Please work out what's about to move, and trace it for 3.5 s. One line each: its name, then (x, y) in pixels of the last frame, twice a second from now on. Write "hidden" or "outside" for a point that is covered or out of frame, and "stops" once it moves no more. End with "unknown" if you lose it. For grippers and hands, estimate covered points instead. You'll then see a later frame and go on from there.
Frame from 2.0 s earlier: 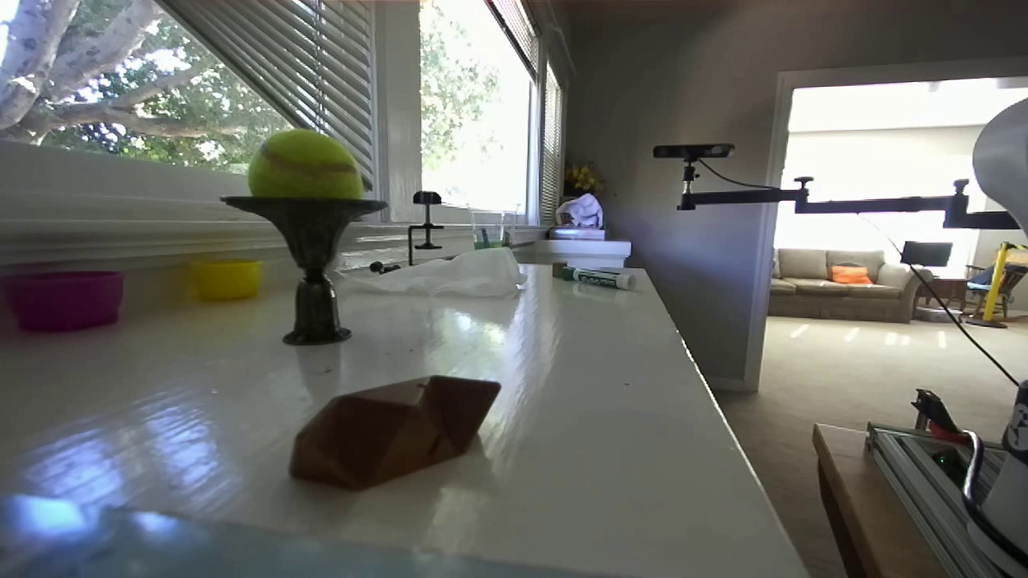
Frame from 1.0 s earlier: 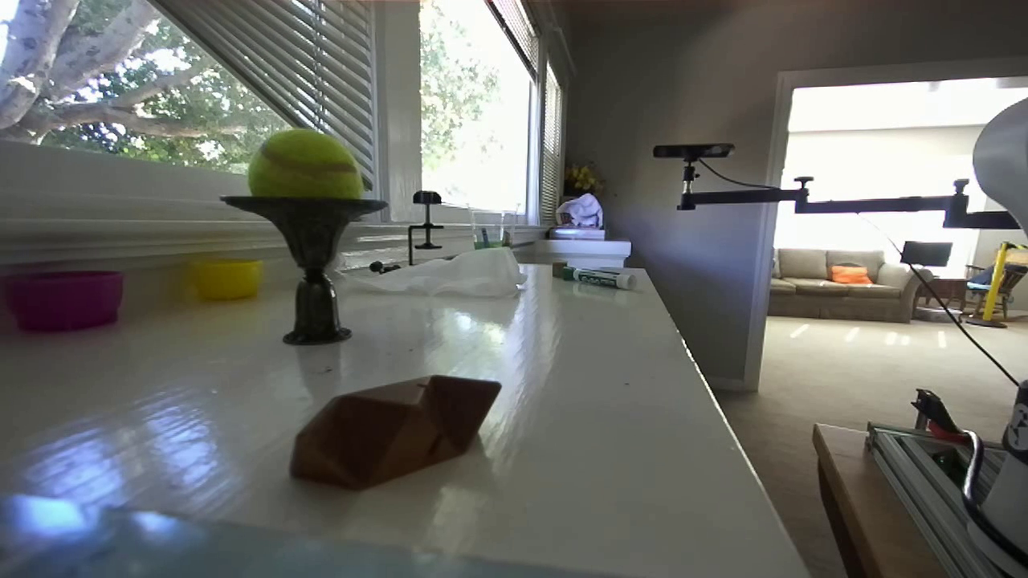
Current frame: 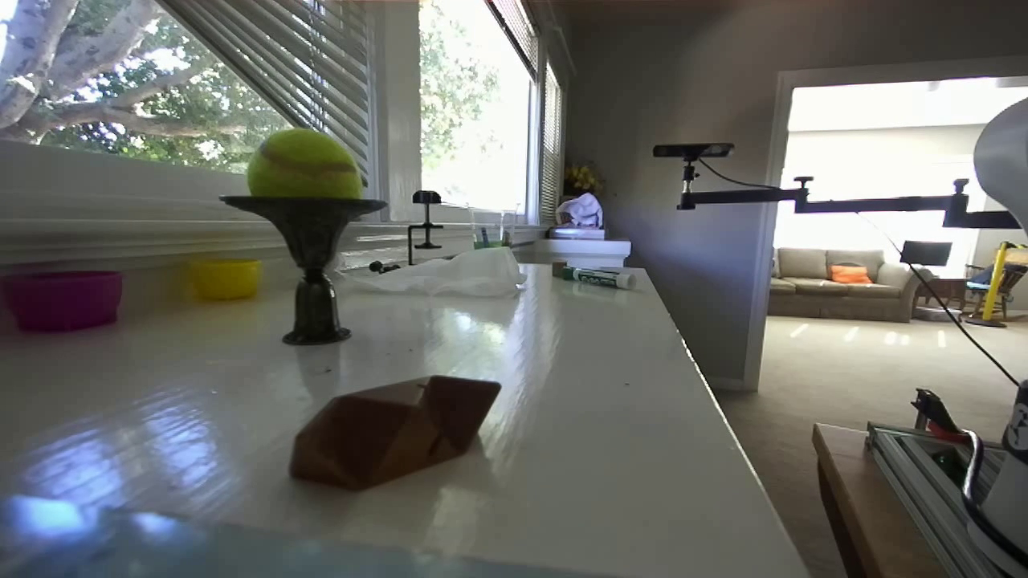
white slatted window blinds: (289, 64) (314, 42) (308, 48) stops

